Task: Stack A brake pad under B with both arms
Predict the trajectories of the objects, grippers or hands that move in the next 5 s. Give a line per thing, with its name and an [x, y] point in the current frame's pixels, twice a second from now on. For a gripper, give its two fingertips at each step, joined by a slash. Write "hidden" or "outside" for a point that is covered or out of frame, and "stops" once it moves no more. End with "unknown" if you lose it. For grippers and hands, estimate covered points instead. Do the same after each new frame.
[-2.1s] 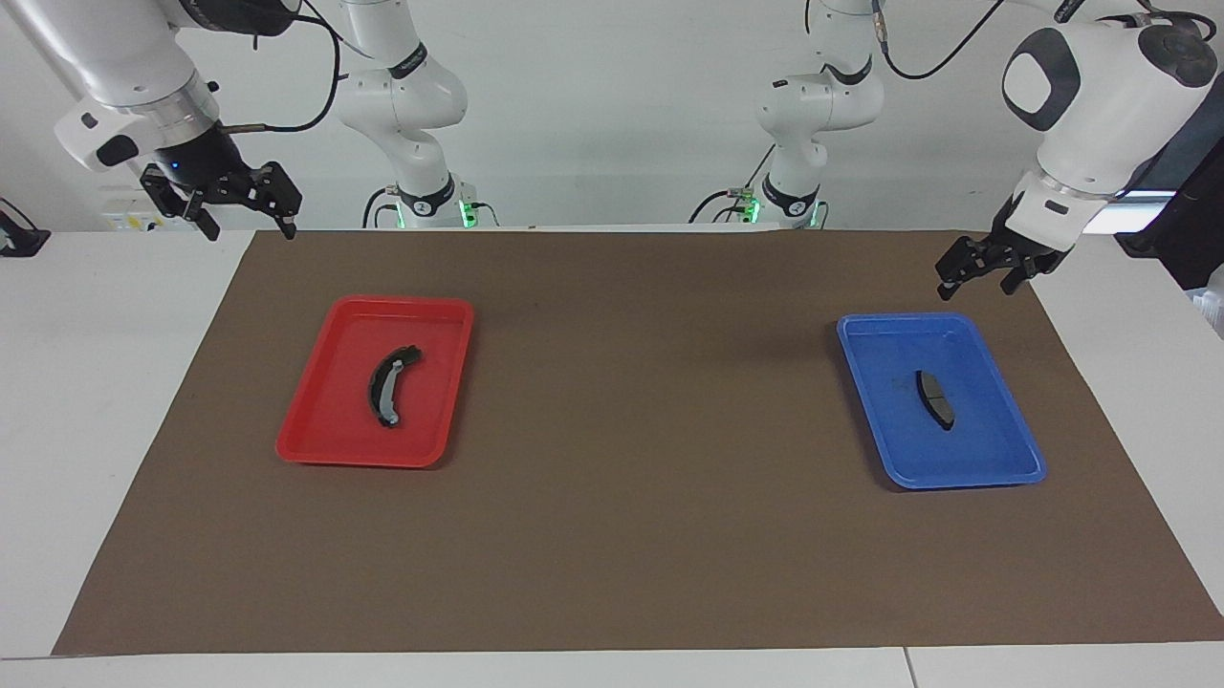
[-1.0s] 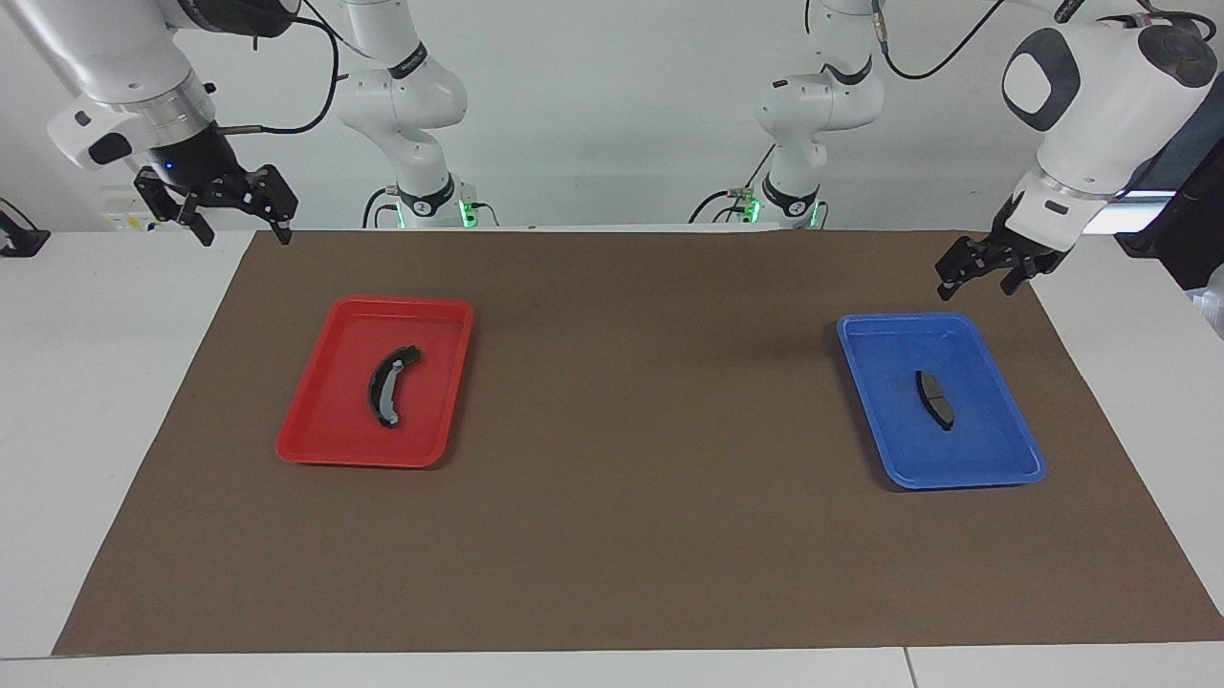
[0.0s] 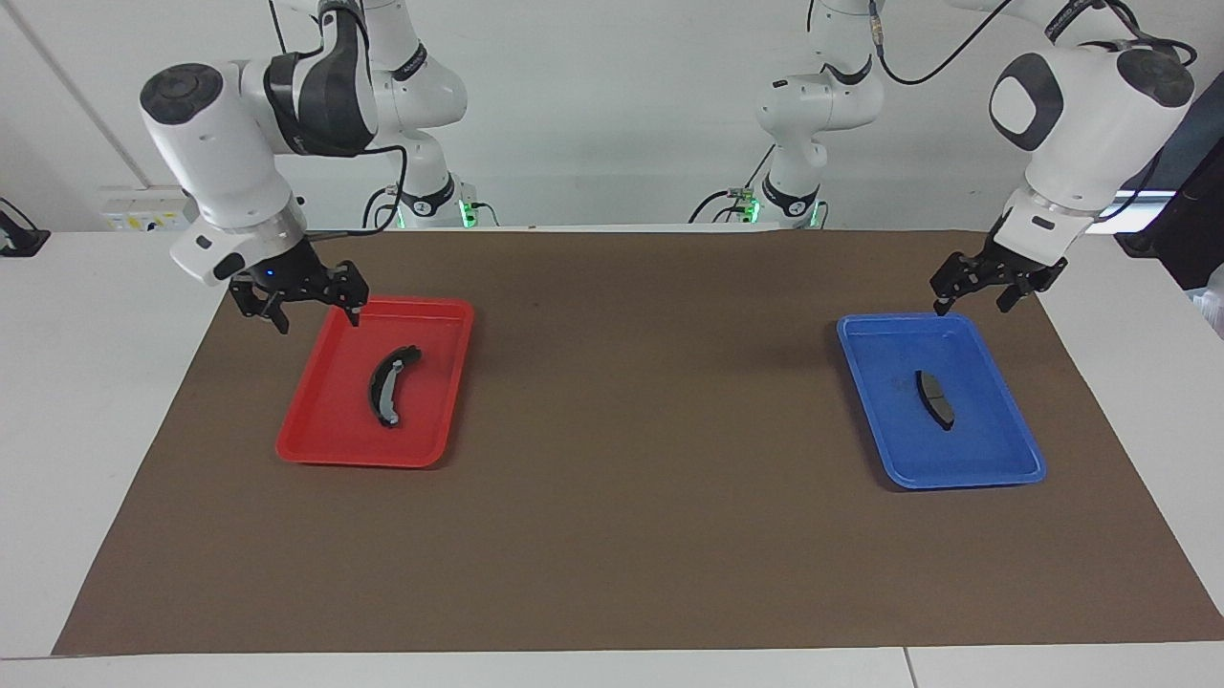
small dark brake pad: [935, 399] [935, 399] [935, 399] [935, 399] [934, 398] [928, 391] [830, 392] [718, 397] [676, 399] stops
curved black and grey brake pad: [390, 386] [390, 386] [390, 386] [390, 386] [390, 386] [390, 386] [381, 386] [366, 378] [359, 373] [378, 371] [518, 345]
robot's left gripper: [948, 309]/[1007, 305] [947, 360]/[1001, 357] [930, 392]/[977, 389] [925, 404]/[962, 400] [926, 403]/[956, 399] [925, 391]/[946, 389] [823, 392]/[845, 390] [703, 397]/[724, 395] [660, 402]/[681, 401] [691, 401]/[742, 394] [833, 372]/[888, 365]
robot's right gripper: [286, 329]/[352, 323] [331, 374]/[389, 368] [350, 384]/[403, 379] [357, 388]/[406, 383] [364, 391]/[403, 388] [372, 392]/[396, 390] [363, 394]/[387, 391] [344, 386]/[371, 383] [336, 380]/[363, 378] [345, 380]/[373, 377] [507, 354]/[534, 350]

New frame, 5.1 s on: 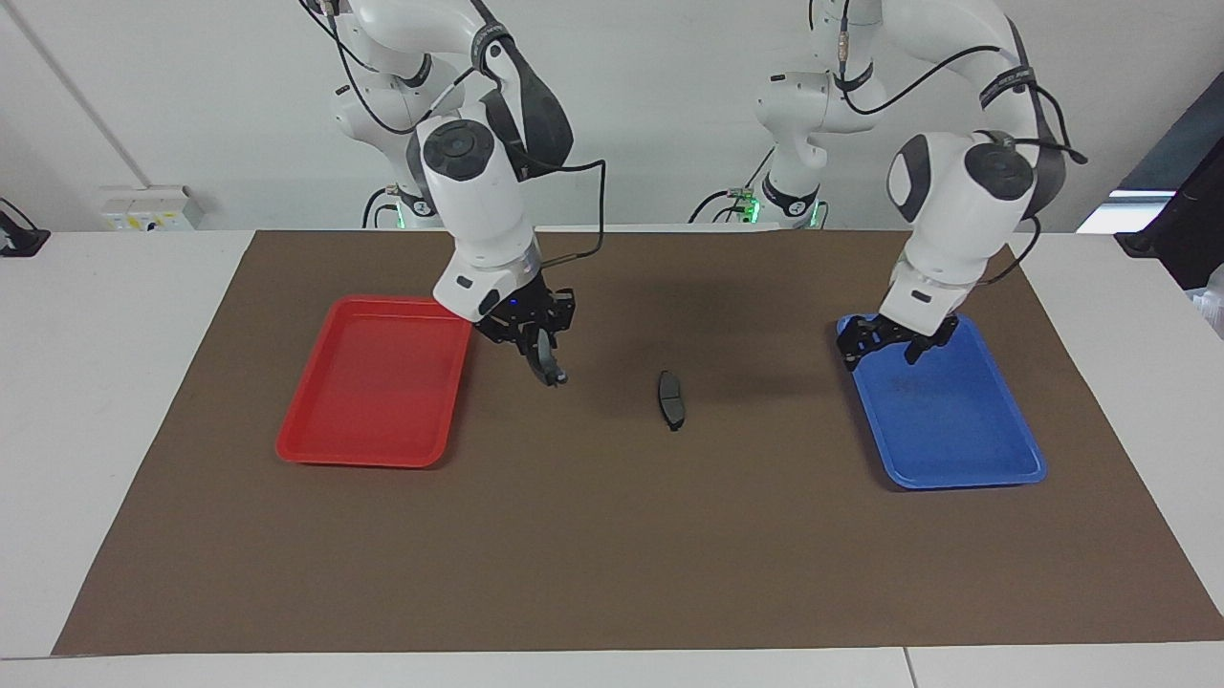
curved black and grey brake pad: [545, 340] [643, 371] [667, 382] stops
robot's left gripper: [858, 365]/[913, 358] [953, 305]/[1013, 299] [967, 281]/[1029, 275] stops
robot's right gripper: [525, 350]/[552, 345] [622, 381]/[647, 377] [649, 393]/[673, 389] [650, 397]/[673, 393] [647, 400]/[670, 396] [647, 400]/[670, 396] [640, 398]/[681, 390] [585, 379]/[642, 373] [348, 312]/[415, 312] [229, 269]/[300, 267] [226, 258]/[297, 257]

